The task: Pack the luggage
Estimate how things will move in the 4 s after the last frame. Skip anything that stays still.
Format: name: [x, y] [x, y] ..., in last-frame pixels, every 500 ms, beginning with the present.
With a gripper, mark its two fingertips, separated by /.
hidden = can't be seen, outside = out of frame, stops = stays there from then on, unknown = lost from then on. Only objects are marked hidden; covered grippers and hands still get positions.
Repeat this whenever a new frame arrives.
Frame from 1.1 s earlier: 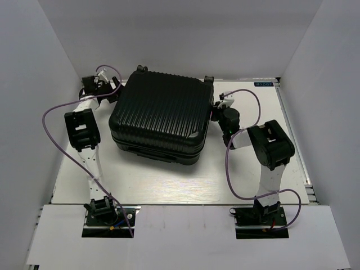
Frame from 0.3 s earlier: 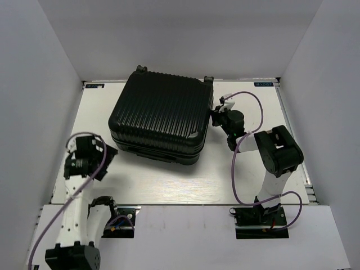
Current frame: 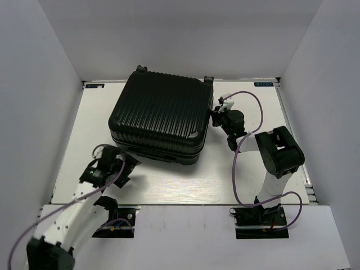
black ribbed hard-shell suitcase: [161, 116] [161, 116] [161, 116] [164, 111] [159, 108] [153, 103] [148, 101] stops
robot's left gripper: [130, 178]/[141, 163] [138, 165]/[149, 150] [140, 167]/[148, 152] [145, 147]/[145, 146] [134, 147]/[135, 145] [123, 136]/[124, 135] [115, 132]/[117, 130] [111, 130]/[113, 128] [84, 143]/[98, 128]
robot's right gripper: [210, 112]/[210, 112] [210, 113]/[210, 113] [210, 113]/[210, 113] [212, 114]/[212, 114] [213, 102]/[213, 102] [202, 95]/[202, 95] [190, 85]/[190, 85] [192, 85]/[192, 85] [214, 91]/[227, 92]

